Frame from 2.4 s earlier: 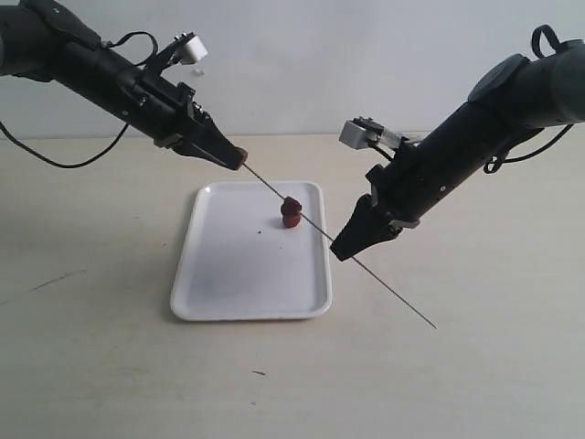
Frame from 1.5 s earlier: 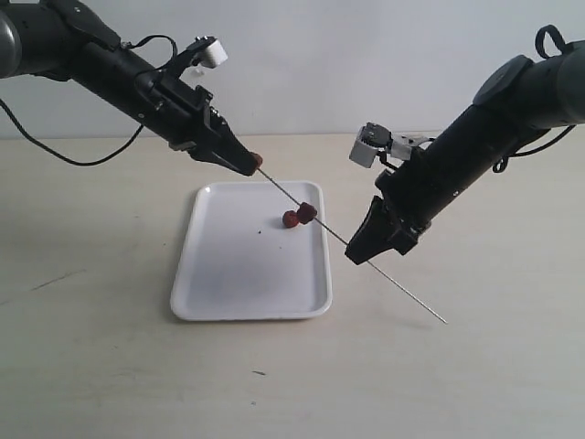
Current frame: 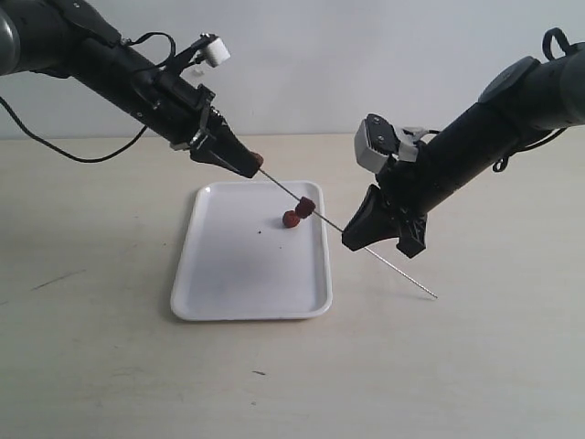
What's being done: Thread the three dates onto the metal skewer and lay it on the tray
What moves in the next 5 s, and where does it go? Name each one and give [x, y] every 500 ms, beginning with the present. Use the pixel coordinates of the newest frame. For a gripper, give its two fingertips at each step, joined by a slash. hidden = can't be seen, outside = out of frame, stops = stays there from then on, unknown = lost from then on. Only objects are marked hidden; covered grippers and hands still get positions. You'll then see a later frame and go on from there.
thin metal skewer: [346, 233] [346, 228] [345, 223] [345, 221] [339, 217] [328, 211] [313, 198] [311, 177] [333, 176] [356, 173] [355, 175]
dark red date: [305, 208] [306, 203] [306, 199] [311, 201] [312, 202] [309, 201] [305, 195] [307, 174] [326, 166] [350, 162] [348, 163]
reddish-brown date: [254, 162] [253, 157] [252, 152] [259, 154] [267, 163] [272, 170] [262, 157] [272, 125] [305, 117] [334, 116] [331, 117]
robot's left gripper: [256, 170]/[260, 176] [241, 156]/[245, 159] [246, 155]/[250, 159] [264, 165]/[268, 170] [277, 180]/[281, 185] [265, 164]/[279, 182] [213, 111]/[227, 125] [206, 101]/[220, 114] [253, 171]/[267, 195] [293, 169]/[309, 207] [284, 191]/[301, 229]
robot's right gripper: [341, 244]/[341, 243] [333, 231]/[333, 230] [334, 229]/[334, 228] [340, 233]/[340, 232] [335, 226]/[335, 225] [327, 222]/[327, 221] [320, 219]/[320, 218] [307, 188]/[308, 188] [325, 179]/[325, 179] [347, 176]/[348, 177] [346, 177]/[347, 177]

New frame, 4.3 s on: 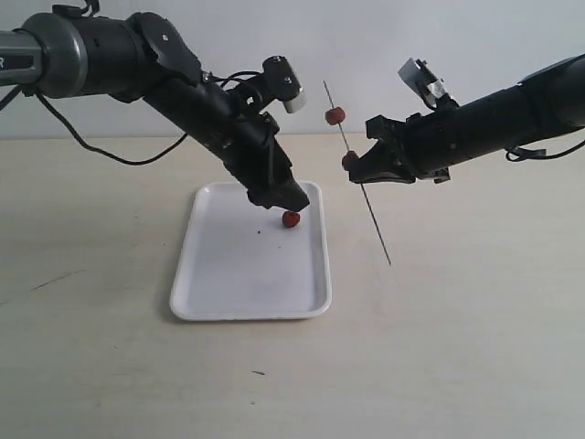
thin metal skewer: [356, 173] [355, 174] [355, 175] [355, 176] [356, 176] [356, 177] [356, 177] [356, 177] [355, 180] [355, 188] [348, 226]
dark red date: [351, 162] [349, 163] [348, 163] [348, 164] [348, 165] [348, 165] [348, 165] [348, 165] [348, 168] [347, 176] [337, 214]
reddish-brown date: [335, 116] [332, 117] [330, 118] [330, 119] [330, 119] [330, 119] [330, 119] [330, 119] [329, 122] [326, 130] [306, 164]
red date: [291, 219] hidden [291, 219] [291, 219] [291, 219] [291, 219] hidden hidden hidden hidden [239, 128]
robot's left gripper: [289, 171]/[305, 208] [287, 196]/[303, 233] [270, 195]/[290, 231] [285, 179]/[315, 211] [277, 192]/[306, 222] [278, 206]/[304, 233] [284, 214]/[299, 230] [283, 215]/[298, 231] [286, 219]/[295, 228] [285, 201]/[297, 206] [251, 144]/[259, 140]
robot's right gripper: [348, 176]/[349, 176] [346, 177]/[347, 177] [346, 178]/[347, 178] [347, 179]/[348, 180] [347, 180]/[348, 180] [347, 180]/[348, 180] [347, 180]/[348, 180] [347, 180]/[348, 180] [347, 180]/[348, 180] [346, 182]/[347, 182] [339, 228]/[340, 229]

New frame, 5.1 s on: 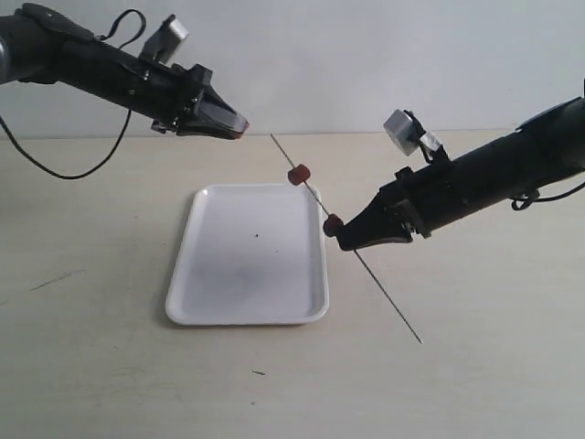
thin metal skewer: [346, 238] [343, 249] [343, 239] [357, 224] [348, 235] [344, 228] [343, 224] [342, 219] [340, 214] stops
dark red date: [334, 226] [333, 241] [336, 234] [351, 220] [340, 230] [337, 224] [336, 220] [335, 215] [334, 210] stops
reddish-brown date: [299, 175] [293, 187] [296, 181] [315, 170] [300, 185] [293, 181] [293, 177] [293, 170] [293, 163] stops
red date: [239, 128] [238, 122] [250, 125] [250, 126] [248, 131] [248, 133] [252, 134] [261, 136] [288, 147] [290, 147] [271, 134]
robot's left gripper: [238, 133]/[246, 128] [242, 130]/[250, 124] [250, 133]/[258, 125] [250, 133]/[258, 125] [246, 139]/[255, 132] [246, 139]/[255, 132] [253, 141]/[262, 134] [261, 143]/[270, 137] [288, 155]/[297, 149] [293, 161]/[302, 156] [257, 134]/[265, 127]
robot's right gripper: [337, 244]/[338, 244] [337, 258]/[337, 258] [343, 254]/[343, 254] [356, 244]/[356, 244] [343, 257]/[343, 257] [342, 241]/[342, 241] [341, 238]/[341, 238] [339, 232]/[339, 232] [337, 228]/[337, 227] [335, 223]/[336, 222] [335, 222]/[335, 222]

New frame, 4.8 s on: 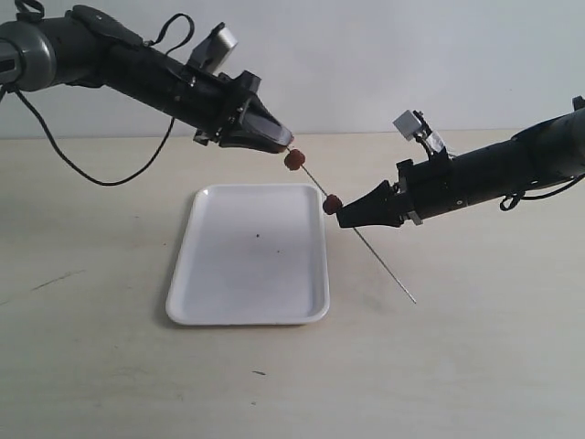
thin metal skewer: [338, 209] [339, 211] [338, 215] [338, 215] [338, 215] [330, 219] [324, 206] [323, 202] [321, 198] [317, 219] [289, 215]
dark red date: [332, 205] [333, 208] [333, 212] [333, 212] [333, 212] [324, 213] [319, 202] [318, 198] [317, 195] [307, 209] [284, 202]
reddish-brown date: [294, 160] [294, 162] [292, 168] [292, 168] [292, 168] [285, 167] [286, 157] [287, 156] [287, 153] [283, 172] [270, 169]
red date: [283, 141] [252, 123] [246, 112] [244, 119] [243, 120] [257, 123] [279, 141] [280, 138] [281, 135] [278, 158] [267, 157]
robot's left gripper: [283, 148]/[291, 142] [252, 130]/[260, 123] [248, 118]/[254, 110] [244, 126]/[251, 120] [243, 127]/[251, 120] [259, 131]/[267, 125] [279, 148]/[288, 143] [274, 153]/[292, 141] [249, 103]/[265, 87] [216, 64]/[216, 64] [190, 83]/[190, 83]
robot's right gripper: [335, 222]/[335, 222] [336, 224]/[336, 224] [337, 229]/[337, 229] [337, 229]/[337, 228] [337, 229]/[337, 228] [327, 230]/[327, 230] [323, 218]/[323, 218] [322, 214]/[322, 214] [321, 211]/[322, 211] [313, 222]/[313, 222] [290, 219]/[291, 219]

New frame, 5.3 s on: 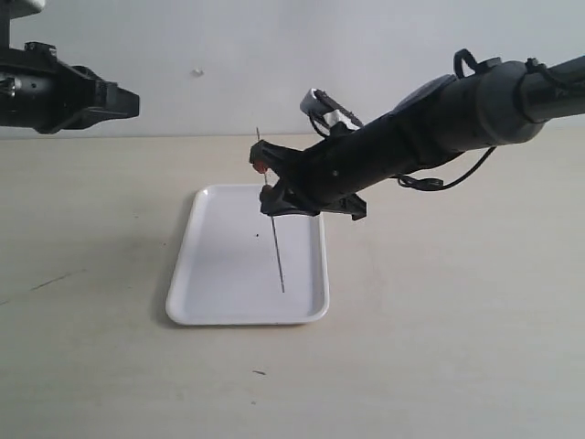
thin metal skewer: [271, 210] [250, 219] [248, 233] [245, 248] [242, 262] stops
dark red date: [268, 195] [253, 195] [251, 211] [248, 228] [246, 244] stops
reddish-brown date: [261, 165] [257, 163] hidden hidden hidden hidden [258, 214] stops
red date: [260, 155] [258, 155] hidden hidden hidden hidden [257, 204] stops
robot's left gripper: [140, 107]/[140, 107] [106, 100]/[106, 100] [111, 106]/[112, 106] [112, 106]/[112, 106] [114, 106]/[115, 106] [114, 113]/[114, 113] [73, 149]/[73, 149] outside outside outside outside
robot's right gripper: [259, 210]/[260, 211] [245, 218]/[246, 219] [248, 231]/[249, 231] [251, 246]/[252, 247] [244, 247]/[260, 253] [239, 200]/[259, 207] [280, 112]/[280, 112] [308, 103]/[308, 102] [403, 39]/[404, 38] [563, 89]/[564, 89] outside

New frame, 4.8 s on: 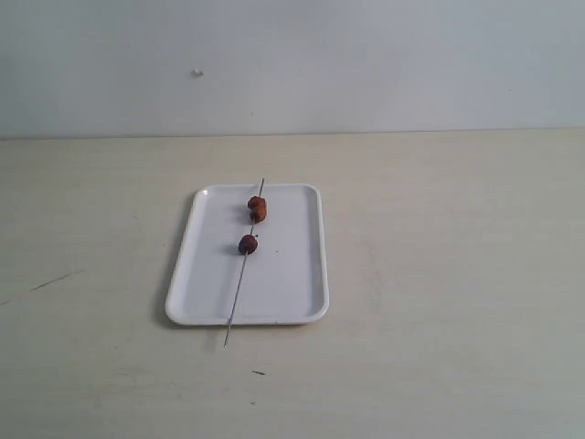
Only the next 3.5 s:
robot's right gripper: outside outside outside [571, 348]/[571, 348] [581, 340]/[582, 339] outside stops

